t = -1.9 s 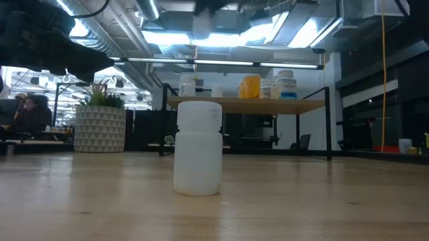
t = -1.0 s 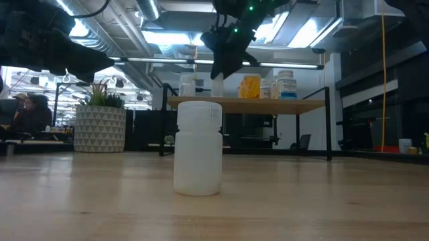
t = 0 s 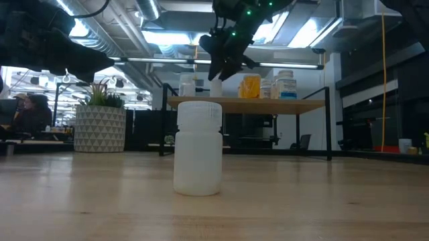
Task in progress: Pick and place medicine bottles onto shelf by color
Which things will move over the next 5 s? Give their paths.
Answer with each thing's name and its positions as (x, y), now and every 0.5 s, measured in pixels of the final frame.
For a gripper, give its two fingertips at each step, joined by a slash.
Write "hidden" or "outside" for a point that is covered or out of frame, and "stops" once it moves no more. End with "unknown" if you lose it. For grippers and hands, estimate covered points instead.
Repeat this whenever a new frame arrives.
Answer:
small white plastic bottle: (198, 149) (198, 149) (198, 149) (198, 149) (198, 149) (198, 149) (198, 149) (197, 148) (197, 51) (215, 46) (221, 57)
robot's right gripper: (211, 79)/(220, 82) (195, 22)/(202, 35) outside (224, 21)/(229, 63) (193, 36)/(189, 74) (181, 62)/(181, 89) (183, 114)/(184, 127) (179, 116)/(182, 125) (179, 33)/(183, 40) (215, 45)/(222, 46) (213, 49)/(219, 51)

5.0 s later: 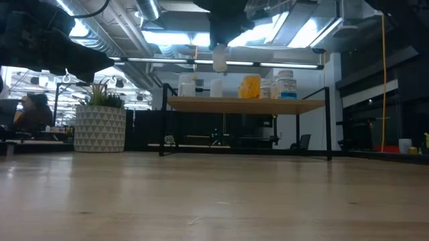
small white plastic bottle: (220, 58) (242, 49) (264, 36) (266, 44) (241, 62) (216, 79) (216, 82) (217, 83) (219, 84) stops
robot's right gripper: (212, 49)/(218, 51) (238, 44)/(243, 44) (252, 16)/(257, 17) (229, 24)/(235, 29) (197, 37)/(203, 44) (207, 68)/(214, 72) (210, 73)/(217, 77) (212, 75)/(219, 78) (209, 73)/(220, 78) (202, 61)/(214, 68) (224, 69)/(231, 70)

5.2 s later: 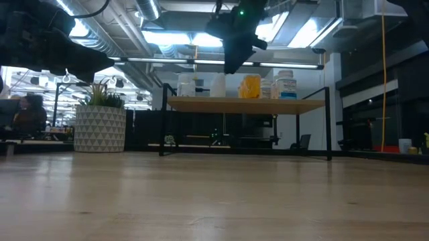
robot's left gripper: (113, 63)/(106, 59) (113, 63)/(106, 59) (113, 63)/(106, 59) (113, 63)/(106, 59) (113, 63)/(106, 59) (113, 63)/(106, 59) (113, 62)/(106, 58) (111, 7)/outside outside (151, 10)/(155, 9) (173, 34)/(175, 34)
robot's right gripper: (228, 73)/(232, 73) (227, 73)/(231, 73) (228, 78)/(232, 78) (226, 83)/(230, 82) (230, 48)/(234, 49) (214, 45)/(218, 46) (221, 34)/(224, 36) outside/(271, 2) outside stops

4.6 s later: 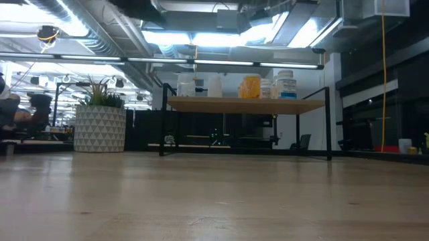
robot's left gripper: (161, 21)/(165, 22) (171, 44)/(172, 44) (168, 76)/(168, 76) (174, 84)/(174, 84) (178, 83)/(178, 83) (181, 92)/(180, 92) (181, 91)/(181, 91) (184, 91)/(184, 91) (175, 93)/(175, 93) (166, 77)/(166, 77) (178, 78)/(178, 78)

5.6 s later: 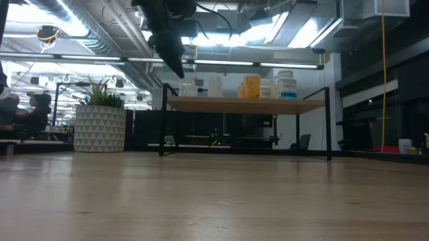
robot's left gripper: (182, 78)/(182, 78) (185, 80)/(185, 80) (200, 72)/(200, 72) (210, 72)/(210, 72) (211, 81)/(211, 81) (213, 81)/(213, 81) (202, 85)/(202, 85) (206, 83)/(206, 83) (207, 82)/(207, 82) (194, 66)/(194, 66) (133, 29)/(133, 29)

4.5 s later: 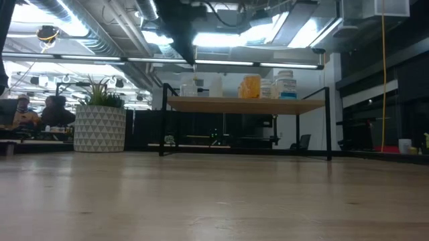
robot's left gripper: (194, 66)/(194, 66) (133, 29)/(133, 29) (123, 2)/(123, 2) (125, 38)/(125, 38) (122, 65)/(122, 65) (121, 71)/(121, 71) (120, 76)/(120, 76) (122, 79)/(122, 79) stops
robot's right gripper: outside outside (305, 1)/(305, 5) (270, 34)/(270, 35) (256, 69)/(256, 69) (253, 71)/(253, 71) (255, 74)/(255, 74) (253, 74)/(253, 74) (251, 73)/(251, 73) (254, 77)/(254, 77) (257, 84)/(257, 84)

